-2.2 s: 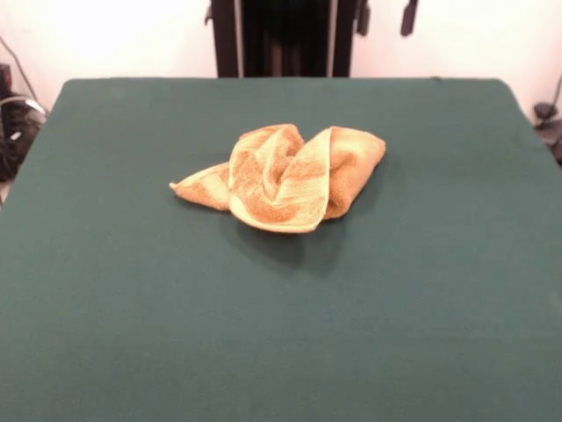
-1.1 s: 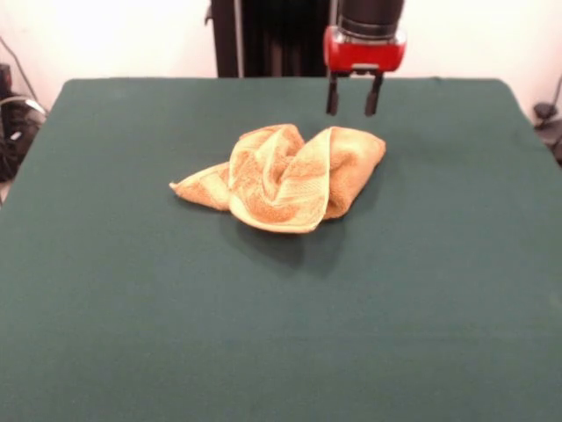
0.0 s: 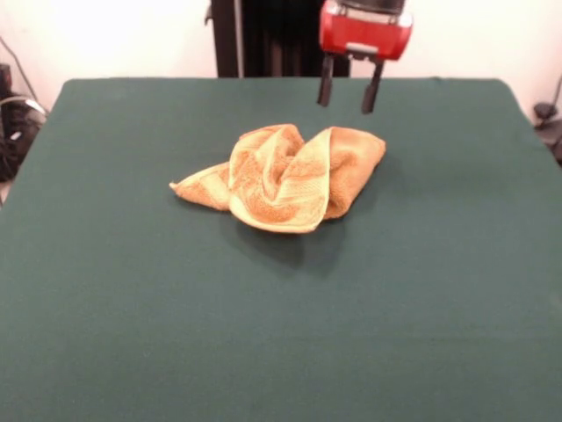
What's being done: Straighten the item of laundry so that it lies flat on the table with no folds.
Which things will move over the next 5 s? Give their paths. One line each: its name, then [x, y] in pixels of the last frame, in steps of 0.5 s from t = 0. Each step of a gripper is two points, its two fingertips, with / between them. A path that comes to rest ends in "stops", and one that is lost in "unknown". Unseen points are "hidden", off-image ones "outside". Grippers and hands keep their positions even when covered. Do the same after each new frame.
gripper: [362, 112]/[331, 106] [345, 139]/[315, 132] [347, 160]/[319, 152] [333, 160]/[333, 160] [328, 158]/[328, 158] [352, 142]/[352, 142] [378, 151]/[378, 151] [383, 167]/[383, 167] [405, 175]/[368, 168] [406, 155]/[370, 148] [390, 142]/[356, 134]

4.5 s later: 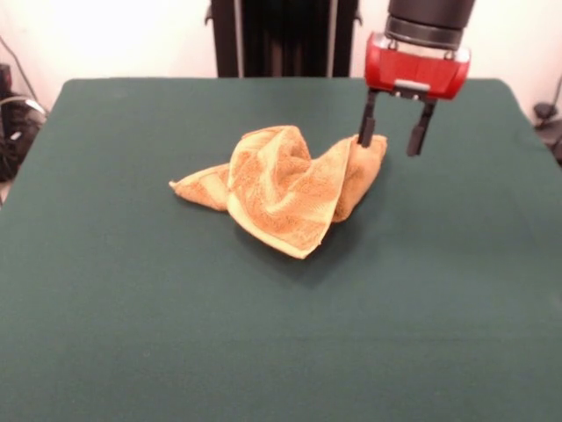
orange towel: [286, 186] [286, 186] [286, 186] [288, 186] [289, 186] [289, 186] [289, 186] [291, 185] [293, 184] [295, 183] [299, 184]
gripper: [407, 153]/[371, 146] [387, 141]/[353, 134] [348, 141]/[315, 132] [343, 152]/[311, 142] [350, 155]/[318, 146] [353, 153]/[321, 144] [357, 154]/[325, 145] [363, 165]/[332, 156] [345, 175]/[345, 175] [352, 180]/[352, 180] [367, 179]/[367, 179]

